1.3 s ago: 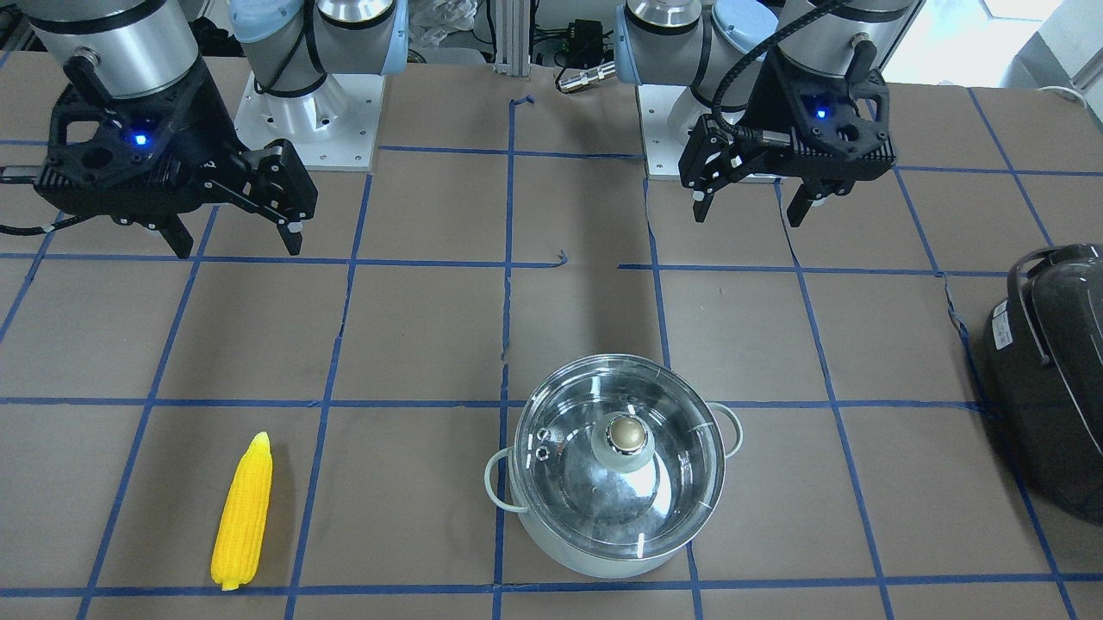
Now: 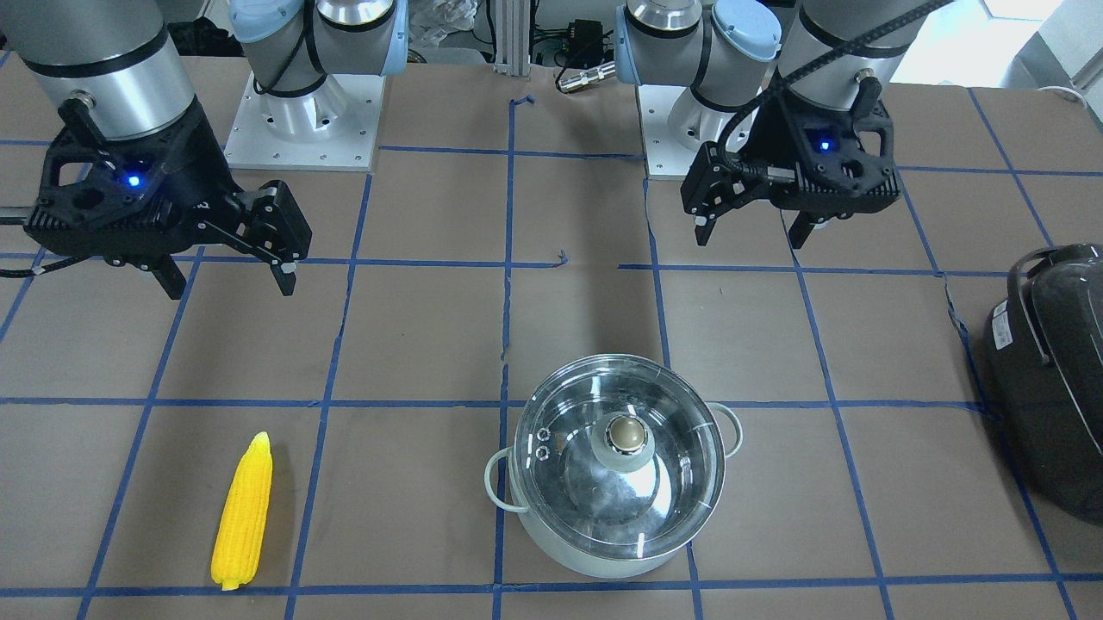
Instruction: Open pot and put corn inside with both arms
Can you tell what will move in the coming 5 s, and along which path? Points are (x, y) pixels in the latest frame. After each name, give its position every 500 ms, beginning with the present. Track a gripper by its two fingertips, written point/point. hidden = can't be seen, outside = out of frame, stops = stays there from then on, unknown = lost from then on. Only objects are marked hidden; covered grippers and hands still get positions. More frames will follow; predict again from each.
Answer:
yellow corn cob: (243, 512) (243, 512) (243, 512) (243, 512) (243, 512) (243, 512) (257, 508) (304, 495) (352, 482) (467, 468) (582, 454)
glass pot lid: (619, 455) (619, 455) (619, 455) (619, 455) (619, 455) (620, 452) (655, 453) (774, 459) (893, 465) (872, 458) (851, 451)
robot's left gripper: (788, 245)/(702, 242) (786, 365)/(698, 366) (731, 457)/(642, 460) (694, 480)/(610, 484) (674, 467)/(594, 469) (657, 455)/(598, 456) (656, 458)/(615, 459) (820, 476)/(778, 478) (923, 471)/(883, 467) (883, 454)/(850, 451) (893, 449)/(836, 443)
robot's right gripper: (289, 291)/(187, 294) (287, 325)/(186, 329) (284, 409)/(191, 411) (261, 492)/(177, 490) (255, 541)/(179, 538) (267, 544)/(199, 541) (269, 530)/(218, 529) (265, 528)/(231, 528) (372, 498)/(341, 502) (509, 449)/(478, 450) (608, 443)/(578, 442)

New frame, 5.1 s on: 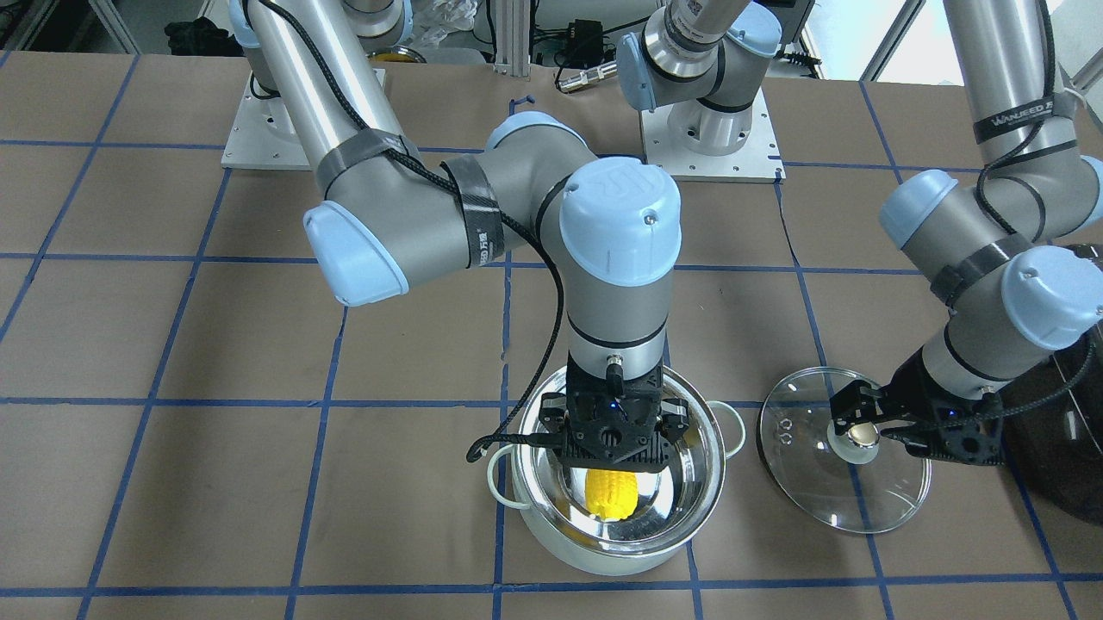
robot's left gripper: (904, 442)/(837, 434) (913, 372)/(835, 356) (881, 208)/(801, 199) (811, 172)/(730, 174) (779, 218)/(690, 219) (766, 219)/(675, 219) (782, 221)/(690, 220) (791, 214)/(700, 212) stops
robot's right gripper: (624, 457)/(593, 455) (638, 475)/(607, 472) (658, 465)/(594, 460) (640, 450)/(557, 449) (471, 406)/(376, 408) (340, 289)/(240, 295) (321, 234)/(222, 239) (324, 202)/(226, 208) (319, 197)/(221, 207) (308, 201)/(209, 208) (305, 202)/(206, 206)

